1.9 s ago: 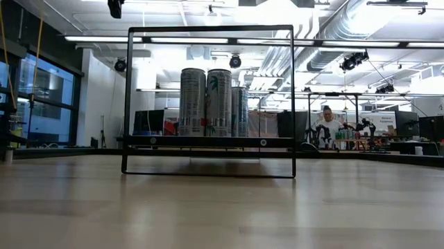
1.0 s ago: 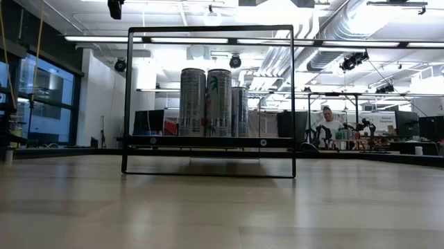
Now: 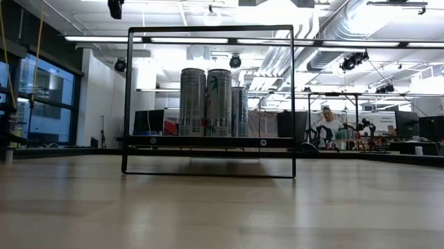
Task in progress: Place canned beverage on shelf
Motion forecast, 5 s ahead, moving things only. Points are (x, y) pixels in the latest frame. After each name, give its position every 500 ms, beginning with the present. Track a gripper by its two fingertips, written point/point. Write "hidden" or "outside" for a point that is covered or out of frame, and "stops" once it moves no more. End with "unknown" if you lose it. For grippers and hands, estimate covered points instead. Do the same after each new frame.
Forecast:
silver and blue beverage can: hidden hidden hidden (250, 39) (247, 57) (245, 74) (247, 90) (244, 93) (243, 96) (244, 98) (244, 100)
robot's left gripper: outside outside outside (156, 5)/outside (169, 48)/(170, 32) (203, 72)/(203, 72) (217, 94)/(217, 94) (222, 104)/(222, 104) (223, 118)/(223, 118) (223, 118)/(223, 118) (211, 109)/(211, 109)
robot's right gripper: outside outside outside (254, 47)/(258, 55) (251, 65)/(256, 73) (251, 64)/(256, 72) (255, 76)/(260, 83) (249, 77)/(255, 85) (240, 74)/(249, 85) (241, 73)/(249, 84) (242, 61)/(248, 72)

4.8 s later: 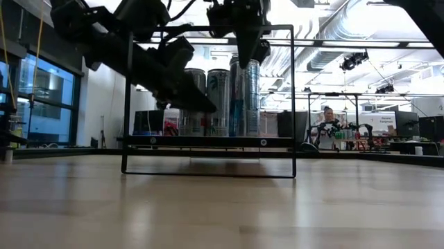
silver and blue beverage can: (244, 100) (244, 100) (244, 100) (244, 100) (244, 100) (241, 99) (237, 99) (236, 101) (234, 103) (229, 104) (214, 103)
robot's left gripper: (214, 112)/(214, 112) (191, 109)/(191, 109) (163, 82)/(163, 82) (143, 13)/(143, 13) outside stops
robot's right gripper: (244, 68)/(251, 79) (249, 38)/(253, 50) (286, 6)/(284, 22) (285, 43)/(288, 62) (257, 79)/(266, 90) (248, 76)/(261, 96) (244, 76)/(255, 93) (238, 80)/(249, 99) (237, 84)/(247, 97) (233, 81)/(241, 93) (210, 84)/(220, 95)

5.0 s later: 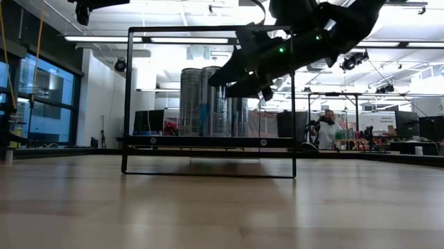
silver and blue beverage can: (214, 103) (225, 97) (256, 94) (286, 96) (266, 107) (259, 110) (256, 112) stops
robot's right gripper: (210, 84)/(220, 95) (211, 83)/(219, 92) (261, 76)/(265, 83) (289, 76)/(295, 84) (263, 90)/(270, 96) (252, 96)/(259, 101) (254, 99)/(260, 103) (253, 99)/(262, 106) (254, 101)/(264, 107) (251, 97)/(263, 104) (257, 91)/(268, 97)

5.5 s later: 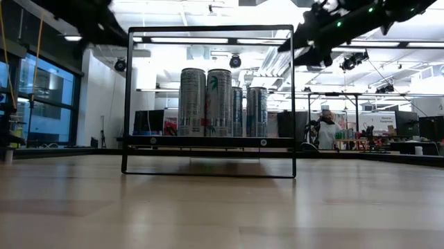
robot's left gripper: (134, 45)/(134, 45) (153, 93)/(153, 93) (153, 112)/(153, 112) (148, 113)/(148, 113) (165, 113)/(165, 113) (169, 122)/(169, 122) (170, 119)/(170, 119) (176, 119)/(176, 119) (181, 120)/(181, 120) (173, 108)/(173, 108) (171, 55)/(171, 55)
robot's right gripper: (278, 52)/(289, 64) (283, 40)/(292, 64) (287, 50)/(299, 76) (287, 55)/(303, 79) (287, 56)/(304, 80) (288, 57)/(304, 80) (289, 59)/(307, 81) (290, 59)/(307, 81) (290, 59)/(307, 81) (297, 74)/(318, 95) (302, 76)/(317, 95)

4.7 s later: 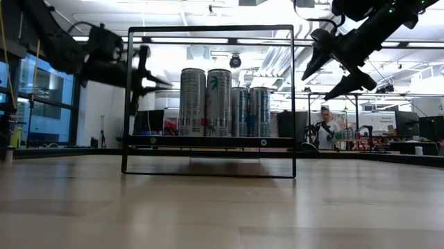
robot's left gripper: (172, 91)/(172, 91) (168, 26)/(168, 26) outside outside outside outside outside outside outside outside outside
robot's right gripper: (303, 81)/(323, 99) (299, 67)/(309, 88) (282, 21)/(286, 53) outside/(279, 25) outside/(278, 23) outside/(278, 23) outside/(278, 26) outside/(279, 30) outside/(280, 33) (280, 2)/(280, 36) (280, 2)/(281, 37)

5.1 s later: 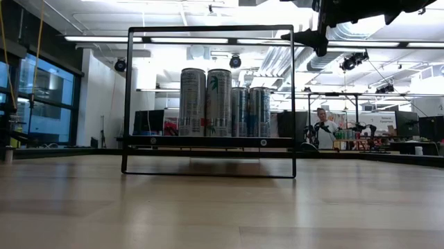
white can with palm tree print: hidden hidden hidden hidden hidden hidden (202, 66) (213, 92) stops
robot's left gripper: outside outside outside outside outside outside (198, 50)/(200, 42) (211, 77)/(213, 73) (213, 75)/(216, 68) (205, 36)/(211, 23) outside
robot's right gripper: (280, 2)/(281, 37) (280, 4)/(281, 38) (280, 5)/(281, 39) (280, 7)/(282, 41) (279, 10)/(282, 43) outside (292, 31)/(295, 60) (281, 49)/(289, 83) (279, 44)/(286, 80) (266, 20)/(272, 61) (234, 41)/(245, 60)

